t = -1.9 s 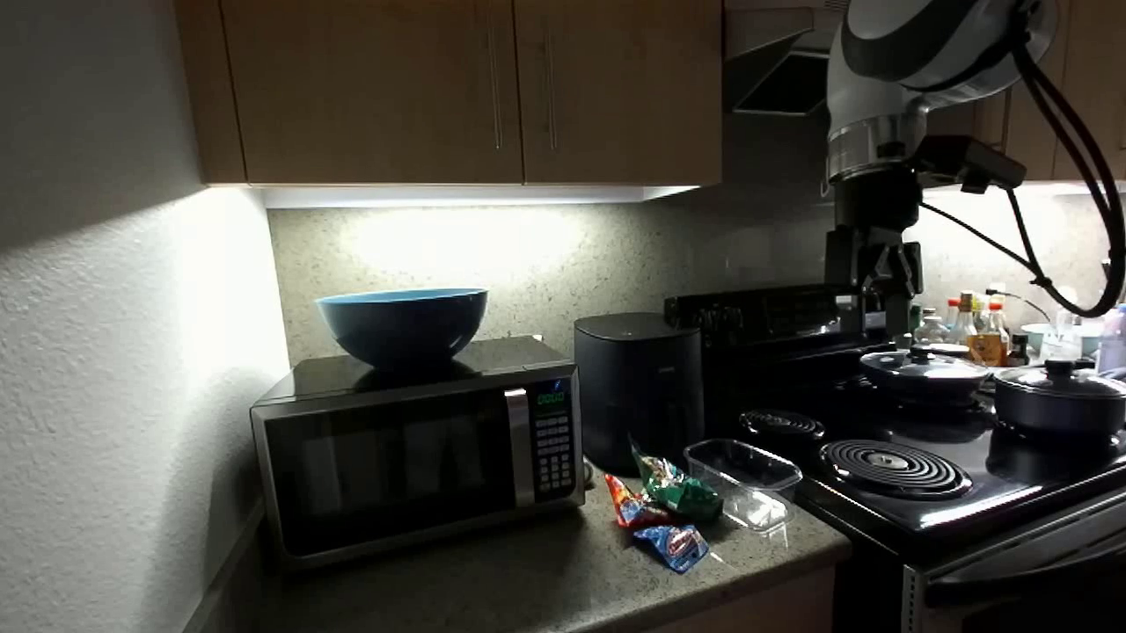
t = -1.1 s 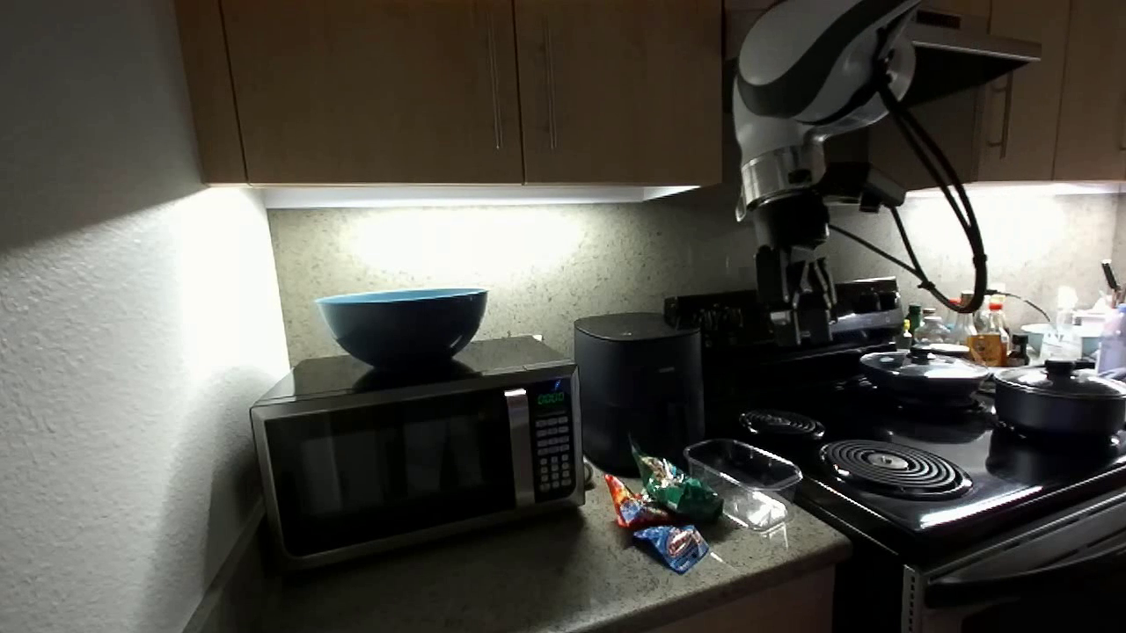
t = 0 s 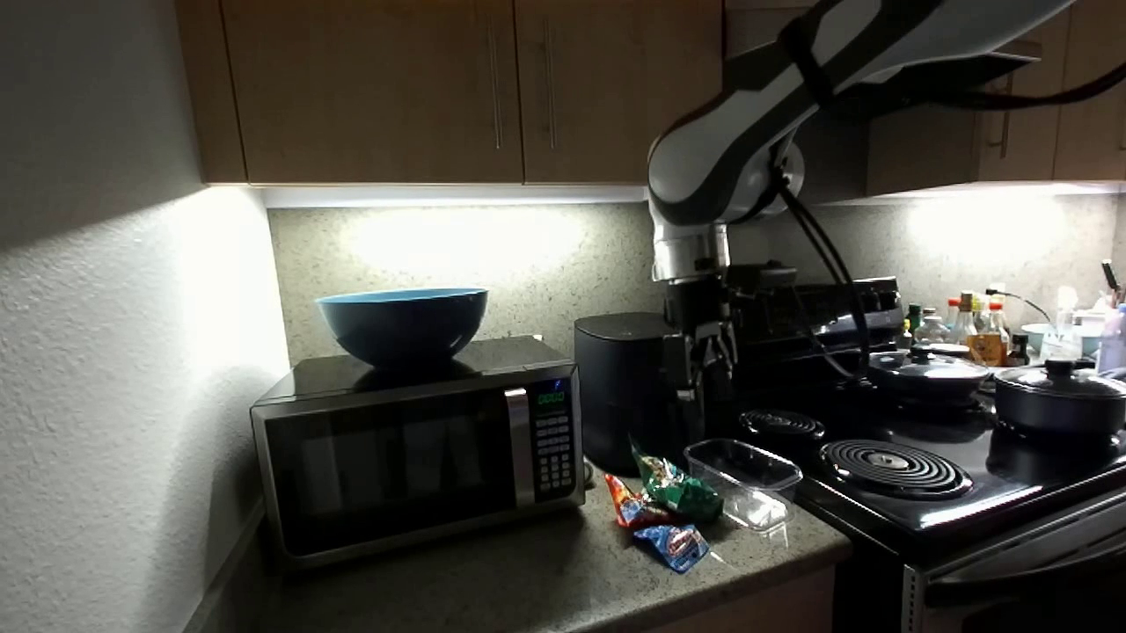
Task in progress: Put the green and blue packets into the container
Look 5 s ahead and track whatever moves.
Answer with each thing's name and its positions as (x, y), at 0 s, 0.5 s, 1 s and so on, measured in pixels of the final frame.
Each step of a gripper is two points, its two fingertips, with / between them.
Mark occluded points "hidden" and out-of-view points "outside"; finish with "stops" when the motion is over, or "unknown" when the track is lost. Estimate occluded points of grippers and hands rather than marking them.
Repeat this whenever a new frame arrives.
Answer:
green snack packet: (677, 487) (677, 487) (677, 487) (677, 489) (677, 491) (677, 492) (676, 492) (675, 491) (671, 486) (665, 475) (658, 464)
black two-finger gripper: (693, 417)/(721, 399) (674, 446)/(706, 425) (655, 476)/(692, 450) (659, 487)/(689, 462) (667, 495)/(687, 472) (674, 503)/(686, 482) (675, 503)/(685, 485) (677, 503)/(685, 489) (676, 497)/(683, 486) (672, 483)/(680, 473) (669, 469)/(677, 461)

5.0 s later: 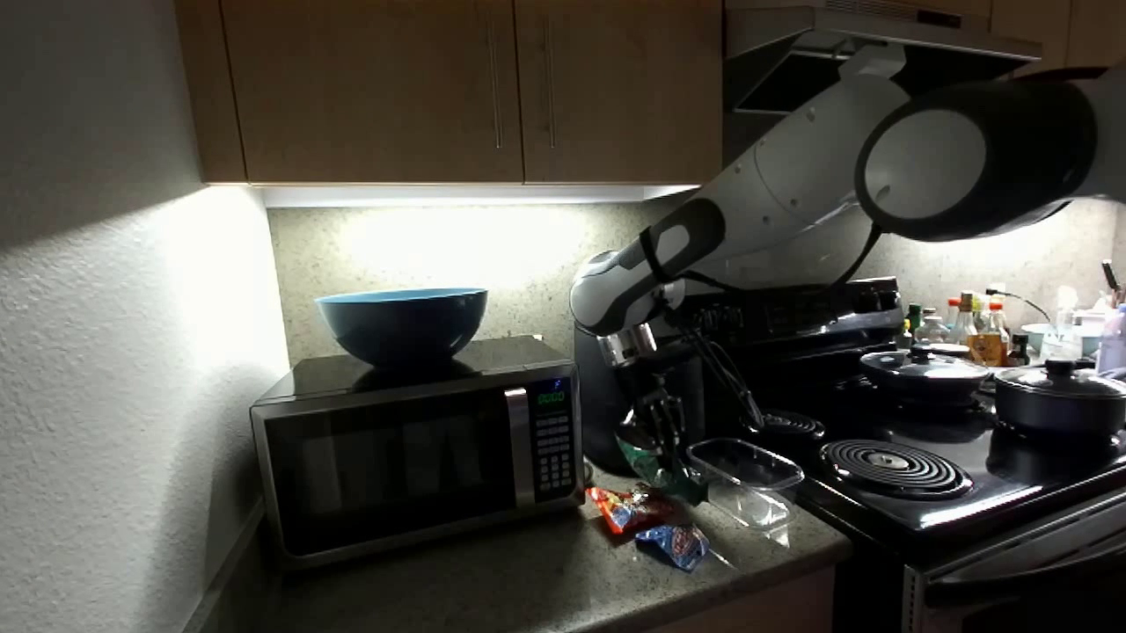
green snack packet: (658, 464) (681, 448) (705, 432) (724, 417) (723, 418) (740, 426) (821, 415) (781, 403) (764, 430) (759, 465) (750, 468)
black two-finger gripper: (669, 469)/(677, 461) (691, 451)/(700, 443) (713, 432)/(723, 426) (731, 414)/(742, 409) (730, 416)/(741, 411) (747, 422)/(758, 417) (822, 407)/(834, 405) (787, 399)/(798, 396) (767, 426)/(781, 418) (756, 462)/(775, 448) (739, 458)/(772, 437)

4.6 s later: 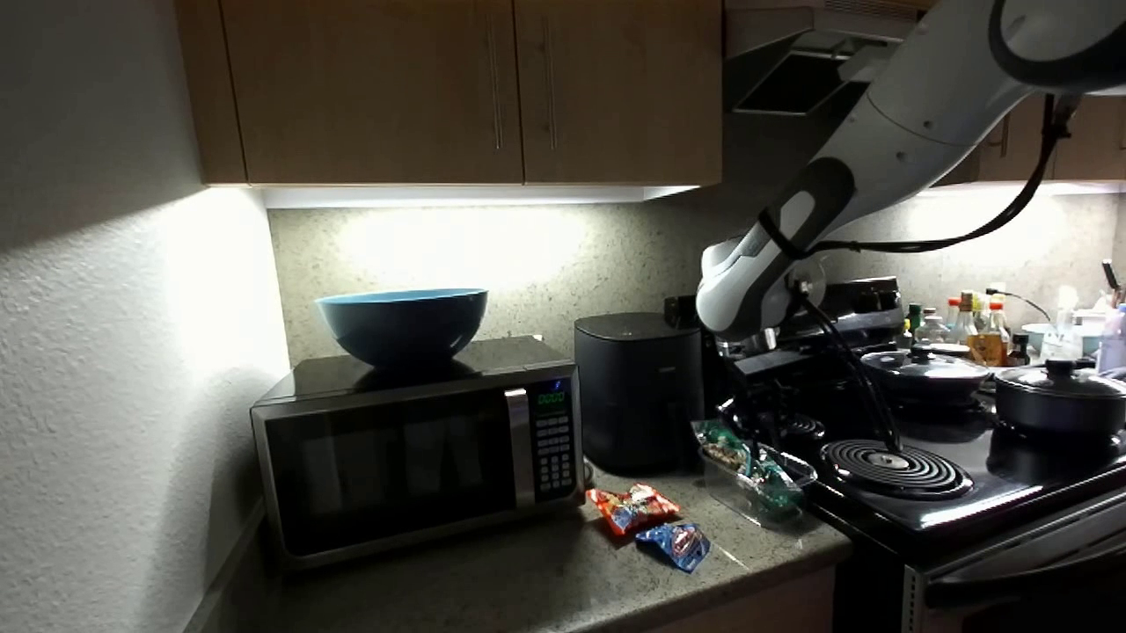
blue snack packet: (674, 545) (674, 545) (674, 545) (674, 545) (674, 545) (674, 545) (674, 545) (674, 545) (675, 544) (673, 534) (689, 503)
black two-finger gripper: (748, 464)/(779, 445) (734, 457)/(768, 436) (691, 457)/(732, 434) (671, 479)/(704, 451) (651, 501)/(676, 468) (662, 525)/(682, 490) (681, 535)/(696, 504) (688, 540)/(700, 509) (692, 545)/(703, 526) (692, 540)/(701, 530) (705, 512)/(714, 505)

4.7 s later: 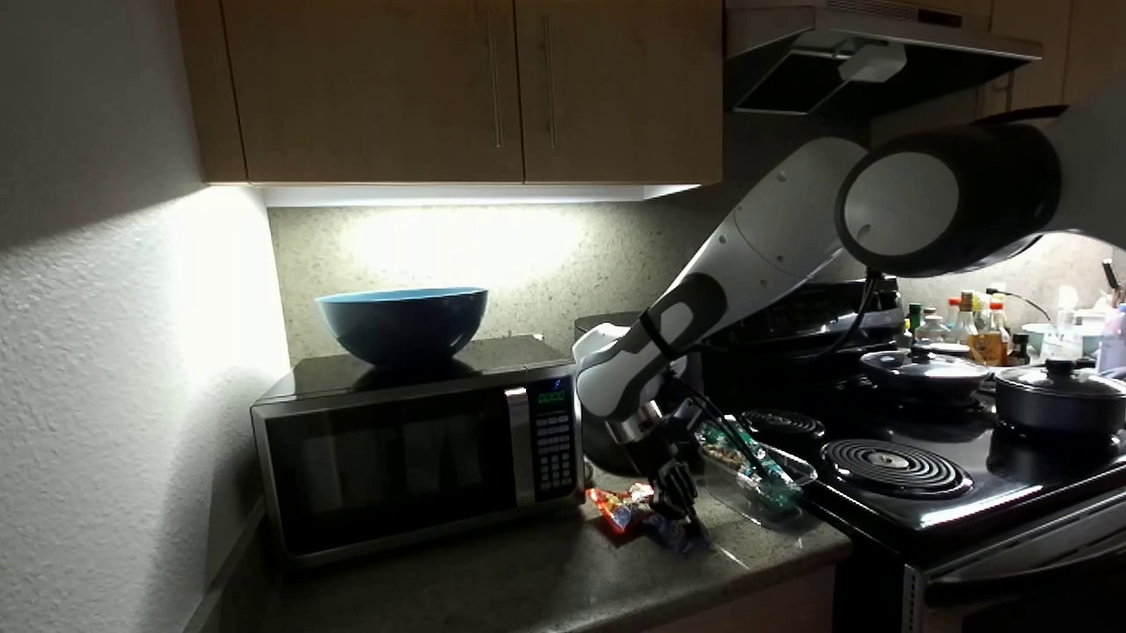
green snack packet: (755, 466) (756, 468) (756, 471) (757, 471) (768, 484) (780, 496) stops
blue snack packet: (672, 529) (697, 491) (722, 452) (767, 462) (795, 469) (800, 472) (781, 480) (751, 487) stops
clear plastic container: (758, 482) (759, 482) (760, 482) (763, 489) (779, 502) (793, 512) stops
black two-finger gripper: (691, 536)/(700, 529) (711, 500)/(721, 493) (731, 464)/(741, 457) (778, 469)/(789, 463) (800, 477)/(816, 469) (796, 475)/(834, 466) (760, 473)/(807, 463) (687, 473)/(738, 464) stops

